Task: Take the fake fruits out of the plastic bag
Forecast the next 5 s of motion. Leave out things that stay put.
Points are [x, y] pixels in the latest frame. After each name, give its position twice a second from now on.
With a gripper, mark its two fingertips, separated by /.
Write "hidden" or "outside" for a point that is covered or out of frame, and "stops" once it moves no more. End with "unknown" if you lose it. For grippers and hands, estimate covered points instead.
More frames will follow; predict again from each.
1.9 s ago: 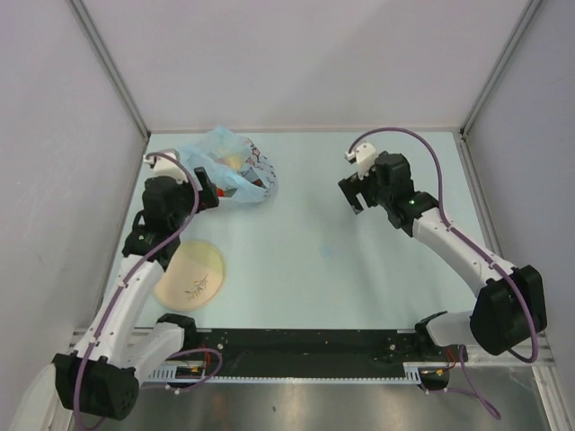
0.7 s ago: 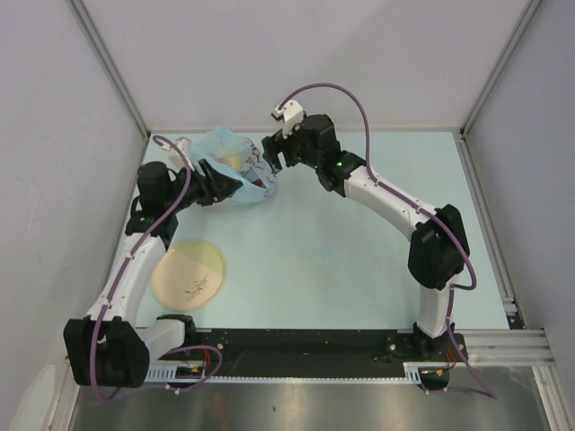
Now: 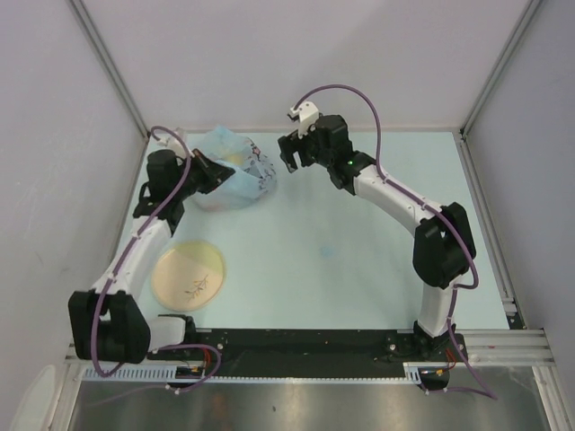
light blue plastic bag: [232, 170] [221, 176] [214, 180] [213, 180] [234, 168] [278, 161] [319, 162] [330, 163] [331, 165] [331, 166] [334, 169]
yellow fake bananas: [234, 163] [209, 176] [191, 185] [193, 183] [223, 175] hidden hidden hidden hidden hidden hidden
orange fake persimmon: hidden hidden [198, 196] [201, 195] [222, 181] [271, 165] [324, 154] [338, 152] [337, 154] [335, 155] [333, 156]
robot's left gripper: [232, 170]/[232, 170] [188, 215]/[188, 215] [193, 227]/[193, 227] [194, 229]/[194, 229] [221, 204]/[221, 204] [232, 116]/[232, 116] [258, 161]/[276, 167] [297, 88]/[317, 108] [303, 88]/[319, 95] [281, 91]/[281, 91] [281, 88]/[298, 109]
robot's right gripper: [281, 156]/[304, 140] [224, 159]/[246, 143] [212, 182]/[230, 170] [193, 201]/[205, 193] [251, 126]/[251, 126] [349, 73]/[349, 73] [359, 153]/[359, 153] [361, 152]/[361, 152] [361, 160]/[361, 160] [363, 165]/[363, 165] [370, 163]/[370, 163]

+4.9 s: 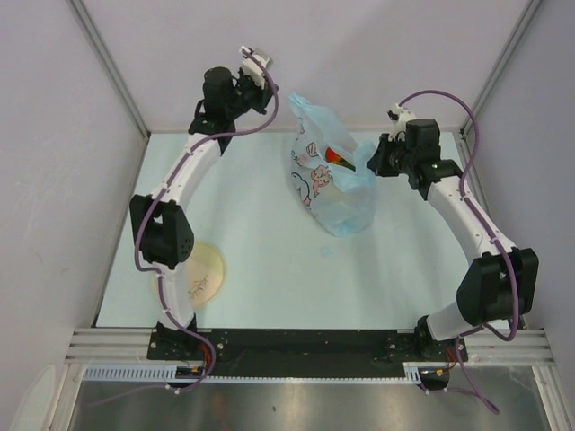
light blue plastic bag: [333, 168] [334, 170] [335, 170] [330, 152] [320, 133] [316, 166] [308, 172] [284, 172] [257, 190] [251, 195] [265, 178]
yellow fake bananas: hidden hidden hidden hidden [309, 137] hidden [289, 176] [286, 177] [272, 185] [268, 188] [278, 174]
orange fake persimmon: [333, 156] [333, 156] [334, 159] hidden [269, 117] hidden [270, 190] [270, 190] [260, 196] [258, 198] [256, 193]
red fake apple: hidden hidden hidden hidden [292, 129] hidden [283, 167] [283, 167] [270, 162] [267, 161] [270, 165]
green fake fruit: hidden hidden hidden hidden [280, 112] hidden hidden hidden hidden hidden [242, 166]
robot's left gripper: [279, 87]/[279, 87] [305, 87]/[316, 114] [303, 103]/[308, 126] [290, 90]/[290, 90] [272, 50]/[272, 50] [277, 193]/[277, 193] [270, 178]/[270, 178] [221, 171]/[242, 175] [148, 246]/[174, 243] [159, 231]/[185, 246] [134, 224]/[163, 230]
robot's right gripper: [368, 164]/[368, 164] [372, 163]/[372, 163] [379, 163]/[379, 163] [375, 135]/[375, 135] [384, 83]/[384, 83] [380, 177]/[395, 175] [329, 163]/[339, 156] [296, 195]/[303, 189] [295, 195]/[304, 187] [297, 195]/[308, 187] [316, 136]/[327, 132]

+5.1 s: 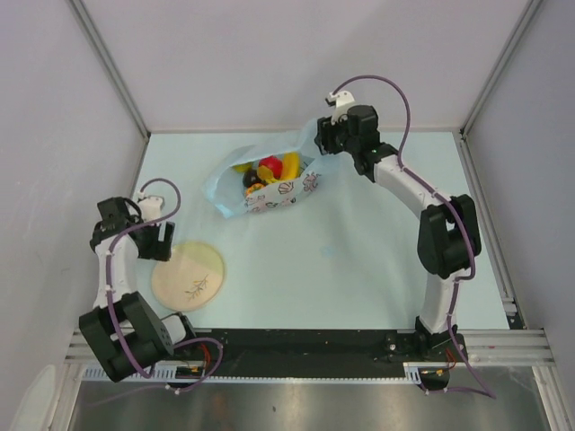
light blue plastic bag: [270, 172] [268, 183] [270, 182] [273, 181] [282, 181] [288, 177] [286, 183] [295, 183] [290, 181] [288, 178] [287, 175]
round beige plate: [188, 275] [191, 275] [213, 273] [247, 262] [277, 264] [298, 283] stops
yellow fake bananas: [281, 170] [283, 181] [283, 181] [283, 181] [284, 179] [287, 172] [283, 176] [284, 181] [282, 182] [279, 183] [274, 182]
robot's left gripper: [141, 250]/[168, 254] [153, 270]/[171, 272] [190, 258]/[190, 258] [225, 243]/[225, 243] [251, 253]/[251, 253] [254, 263]/[268, 267] [245, 223]/[260, 234] [249, 207]/[254, 208] [248, 202]/[248, 202] [254, 197]/[254, 197] [254, 196]/[254, 196]
robot's right gripper: [314, 140]/[328, 135] [298, 158]/[313, 148] [307, 160]/[321, 150] [324, 159]/[339, 149] [328, 160]/[344, 150] [330, 160]/[346, 151] [322, 159]/[339, 148] [311, 165]/[327, 152] [285, 198]/[291, 186] [279, 197]/[282, 189] [276, 188]/[279, 182]

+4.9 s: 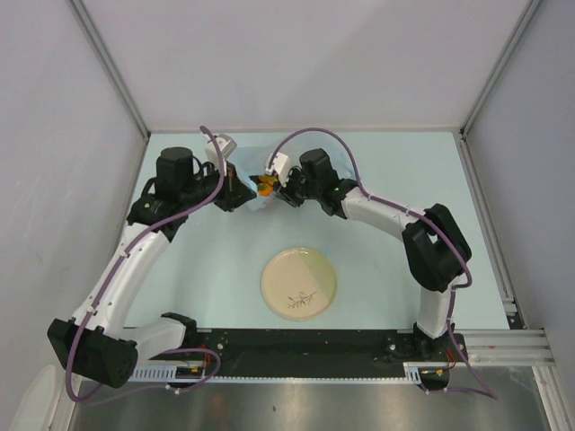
light blue plastic bag: [289, 174] [274, 178] [272, 178] [270, 179] [270, 178] [273, 175] [274, 176] [278, 180] [288, 175] stops
yellow fake bananas: [274, 182] [277, 182] [278, 180] [279, 179] [280, 179] [280, 179] [279, 182] [278, 187] [278, 251] [299, 279] [319, 279]
orange fake persimmon: [263, 189] [258, 197] [258, 197] [258, 198] [259, 198] [259, 198] [260, 198] [262, 197] [261, 197] [258, 198] [258, 203]
red fake apple: hidden [269, 171] [268, 169] [268, 168] [268, 168] [268, 168] [268, 170] [276, 166] [281, 170] [280, 173] [280, 181]
robot's left gripper: [255, 193]/[255, 193] [242, 198]/[242, 198] [241, 201]/[241, 201] [242, 205]/[242, 205] [243, 207]/[243, 207] [243, 206]/[243, 206] [244, 204]/[244, 204] [249, 203]/[249, 203] [247, 200]/[247, 200] [244, 211]/[244, 211] [244, 215]/[244, 215]
robot's right gripper: [278, 195]/[281, 189] [278, 199]/[282, 186] [274, 195]/[279, 184] [271, 185]/[281, 170] [266, 181]/[278, 167] [266, 183]/[280, 168] [271, 185]/[272, 183] [272, 183]/[273, 181] [279, 260]/[279, 258] [296, 302]/[296, 300] [326, 296]/[324, 294]

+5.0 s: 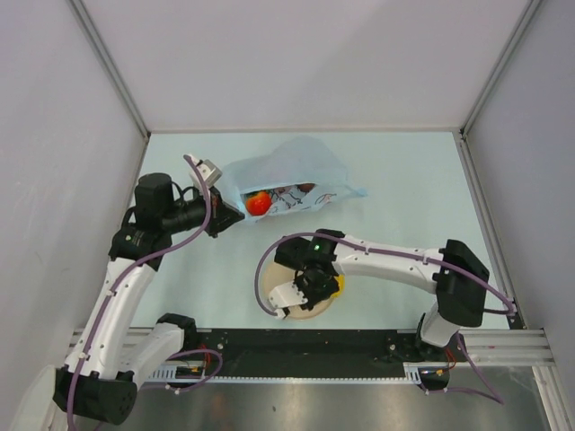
light blue plastic bag: [291, 178] [290, 179] [290, 179] [284, 179] [281, 180] [281, 181] [281, 184] [281, 184] [281, 183] [273, 190] [270, 190]
round beige plate: [298, 283] [298, 283] [298, 283] [300, 284] [301, 284] [316, 277] [335, 268] [351, 255] stops
yellow fake bananas: [320, 279] [314, 274] [313, 274] [307, 270] [309, 269] [324, 261] [344, 251] [362, 240] stops
robot's left gripper: [244, 214]/[244, 214] [244, 217]/[244, 217] [244, 216]/[244, 216] [235, 205]/[235, 205] [230, 206]/[230, 206] [231, 205]/[231, 205] [235, 204]/[235, 204] [238, 203]/[238, 203] [242, 206]/[242, 206] [239, 226]/[239, 226] [240, 236]/[240, 236]
robot's right gripper: [325, 296]/[323, 294] [323, 298]/[317, 291] [306, 301]/[291, 276] [256, 301]/[261, 286] [259, 299]/[267, 287] [266, 295]/[272, 287] [302, 288]/[305, 282] [313, 285]/[321, 266] [277, 214]/[284, 203] [286, 183]/[293, 176] [276, 159]/[291, 148]

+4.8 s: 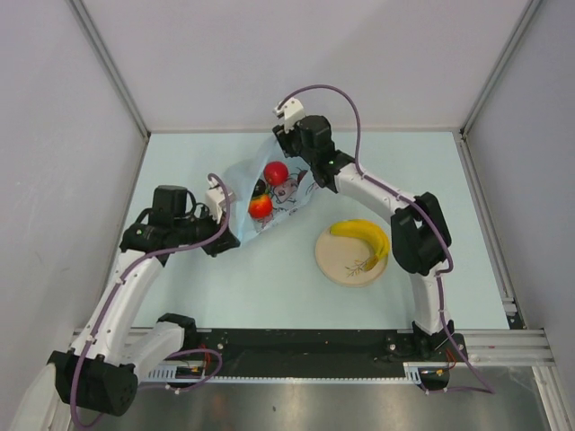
light blue plastic bag: [269, 191] [272, 188] [276, 184] [274, 184] [274, 185] [279, 183] [282, 178] stops
orange fake persimmon: [260, 207] [259, 207] [259, 207] [259, 207] [265, 198] [278, 195] [301, 235] [330, 254] stops
green fake fruit: hidden hidden [251, 184] [249, 184] [246, 183] [241, 181] stops
robot's left gripper: [239, 243]/[239, 243] [240, 230]/[240, 230] [238, 236]/[238, 236] [238, 239]/[238, 239] [237, 239]/[237, 239] [235, 229]/[235, 229] [241, 218]/[241, 218] [242, 221]/[242, 221] [236, 219]/[236, 219] [236, 211]/[236, 211] [235, 210]/[235, 210]
robot's right gripper: [279, 139]/[291, 131] [272, 184]/[287, 169] [260, 209]/[279, 195] [245, 214]/[264, 199] [256, 204]/[272, 193] [269, 203]/[280, 183] [299, 248]/[309, 221] [326, 269]/[336, 245] [324, 256]/[332, 232] [323, 266]/[327, 237] [319, 263]/[325, 232]

